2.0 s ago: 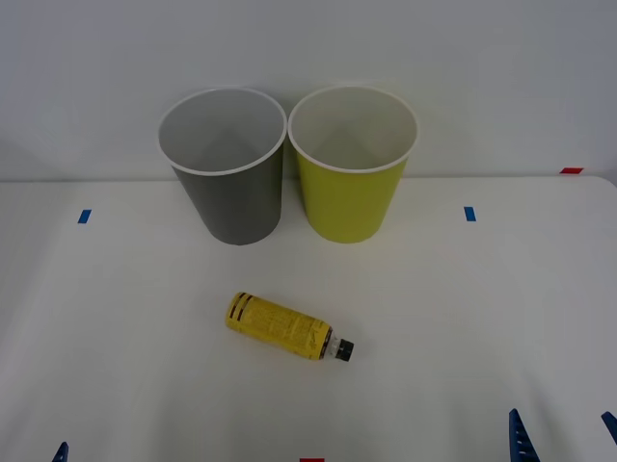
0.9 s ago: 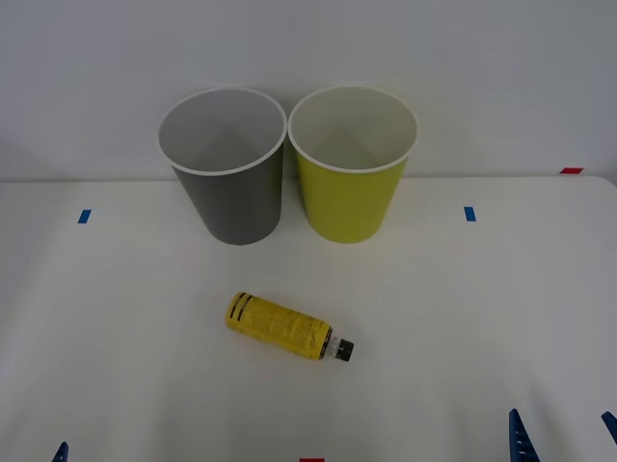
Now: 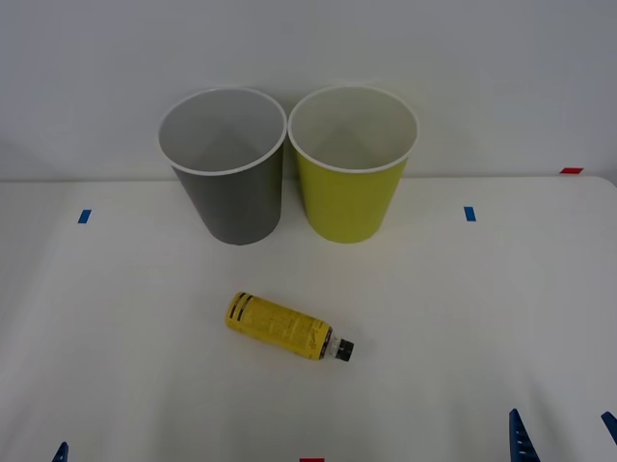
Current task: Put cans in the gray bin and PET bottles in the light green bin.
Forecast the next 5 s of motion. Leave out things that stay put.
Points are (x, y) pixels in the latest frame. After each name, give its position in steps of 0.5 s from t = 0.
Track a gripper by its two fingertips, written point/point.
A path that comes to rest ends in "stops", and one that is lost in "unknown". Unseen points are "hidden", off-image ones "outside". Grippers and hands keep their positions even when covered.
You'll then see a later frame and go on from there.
robot's left gripper: (60, 448)/outside (60, 448)/outside (60, 448)/outside (65, 454)/outside (90, 434)/(13, 404) (130, 420)/(73, 367) (159, 402)/(113, 340) (189, 385)/(154, 319) (216, 381)/(188, 313) (244, 363)/(219, 294) (258, 356)/(238, 289)

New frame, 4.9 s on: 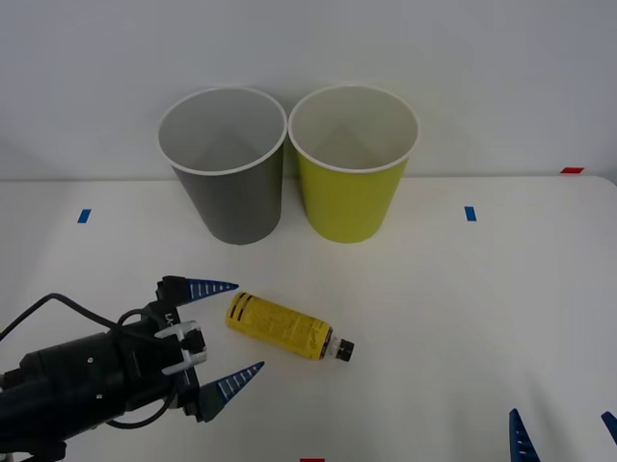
robot's left gripper: (258, 361)/(236, 291) (248, 342)/(229, 279) (254, 335)/(234, 273) (240, 331)/(233, 274) (237, 350)/(239, 292) (243, 346)/(254, 289) (265, 348)/(277, 291) (269, 334)/(293, 286) (285, 339)/(310, 294) (279, 353)/(303, 307) (294, 352)/(317, 307)

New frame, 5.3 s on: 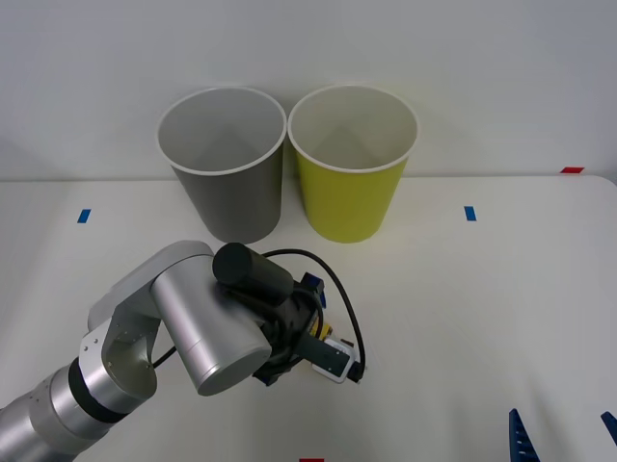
yellow PET bottle with black cap: (286, 327) (286, 327) (286, 327) (286, 327) (286, 326) (286, 325) (284, 323) (253, 309) (222, 289) (194, 216) (166, 124)
robot's left gripper: (298, 355)/(321, 310) (296, 353)/(318, 310) (298, 355)/(319, 312) (297, 354)/(317, 312) (304, 339)/(310, 327) (307, 335)/(307, 334) (306, 331)/(306, 331) (272, 319)/(272, 318) (250, 286)/(250, 285) (216, 216)/(215, 215) (184, 109)/(183, 109)

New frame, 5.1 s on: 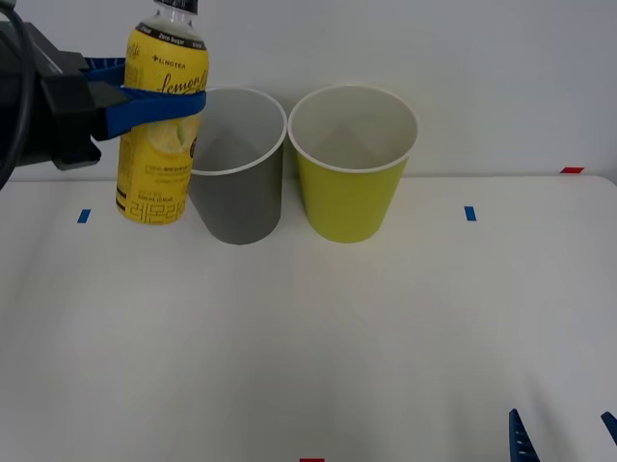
yellow PET bottle with black cap: (162, 112) (235, 69) (308, 27) (340, 27) (373, 26) (384, 28) (381, 32) (374, 61) (353, 176) (343, 187) (345, 188)
robot's left gripper: (185, 91)/(184, 90) outside outside outside outside outside outside (410, 6)/outside (416, 10)/outside (415, 33)/outside (339, 3)/outside

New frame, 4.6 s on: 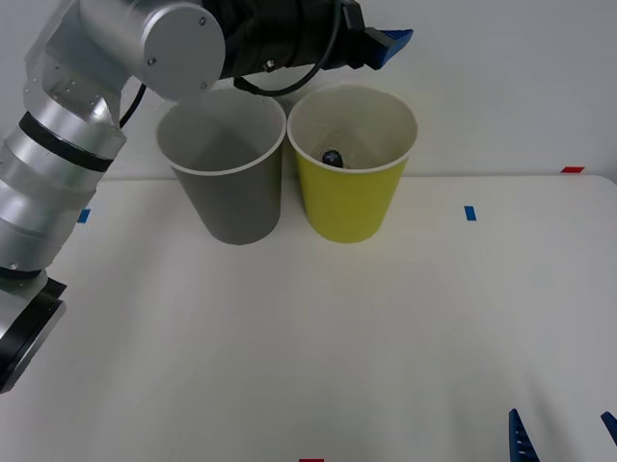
robot's left gripper: (405, 36)/outside (323, 5)/outside (211, 49)/(132, 6) (150, 109)/(66, 76) (108, 167)/(22, 147) (109, 238)/(27, 224) (110, 271)/(26, 262) (117, 355)/(28, 345) (124, 407)/(32, 394) (127, 439)/(37, 431) (127, 440)/(37, 432)

